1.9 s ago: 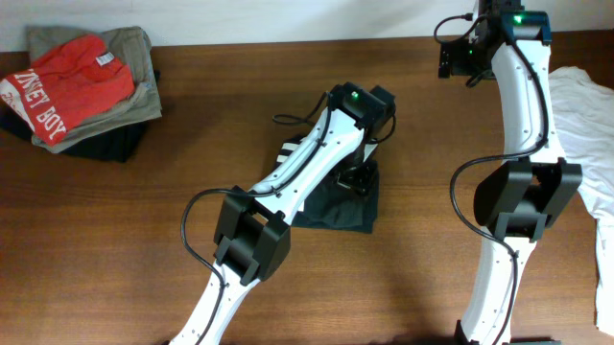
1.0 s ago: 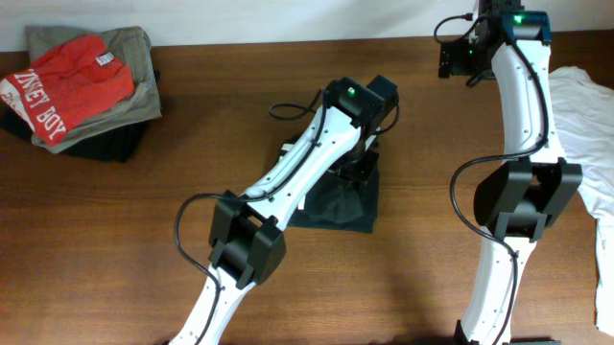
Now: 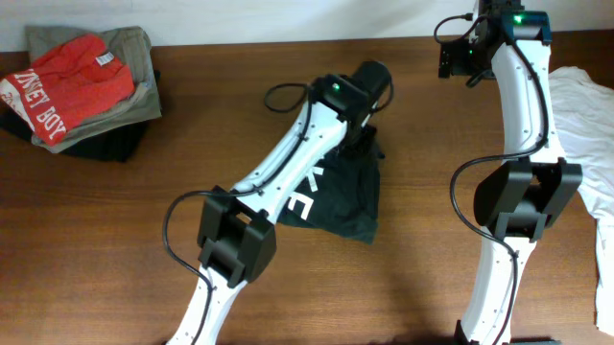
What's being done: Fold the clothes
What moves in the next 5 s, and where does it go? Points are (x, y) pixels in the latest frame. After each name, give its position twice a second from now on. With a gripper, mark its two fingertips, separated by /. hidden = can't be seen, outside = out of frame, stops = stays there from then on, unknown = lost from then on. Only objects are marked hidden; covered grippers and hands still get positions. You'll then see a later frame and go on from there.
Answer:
robot's left gripper: (346, 149)/(357, 153) (369, 170)/(372, 171) (392, 192)/(392, 192) (362, 150)/(362, 150) (372, 198)/(372, 198) (318, 168)/(320, 169) (285, 222)/(285, 222) (335, 172)/(335, 172) (305, 148)/(330, 153) (260, 159)/(300, 160) (278, 178)/(309, 172)

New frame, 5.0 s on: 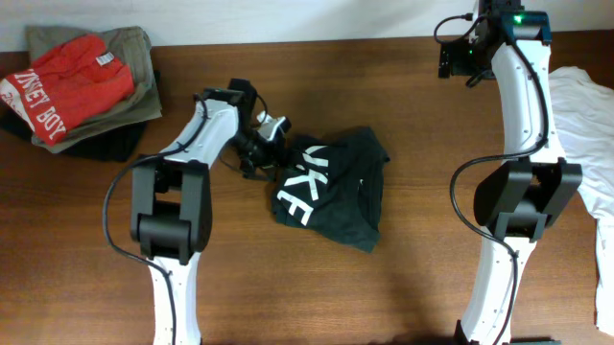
black Nike T-shirt: (332, 188) (345, 188) (268, 137) (187, 90) (117, 54) (90, 63) (80, 83) (77, 97) stops
robot's left gripper: (278, 178)/(309, 172) (311, 188)/(313, 188) (231, 133)/(232, 133) (136, 60)/(138, 60) (88, 30)/(90, 30) (59, 46)/(60, 45) (29, 104)/(52, 86) (40, 105)/(73, 77) (47, 126)/(86, 91) stops
robot's right gripper: (447, 68)/(493, 70) (447, 68)/(493, 70) (447, 68)/(493, 70) (447, 68)/(493, 70) (447, 68)/(493, 70) (447, 68)/(493, 70) (447, 68)/(493, 70) (447, 66)/(494, 68) (466, 39)/(523, 45) (536, 161)/outside (497, 181)/(571, 174)

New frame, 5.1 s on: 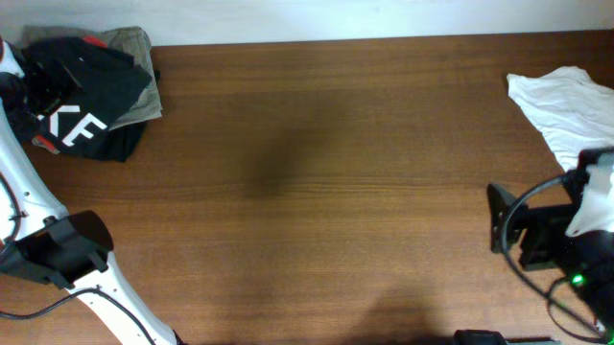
robot's left gripper: (47, 126)/(86, 91) (47, 126)/(86, 91) (47, 126)/(86, 91) (47, 126)/(86, 91) (47, 126)/(86, 91) (102, 166)/(145, 134) (133, 204)/(183, 192) (135, 216)/(188, 208) (159, 218)/(212, 221) stops
robot's right gripper: (489, 182)/(561, 174) (424, 210)/(479, 191) (421, 212)/(473, 198) (421, 214)/(471, 204) stops

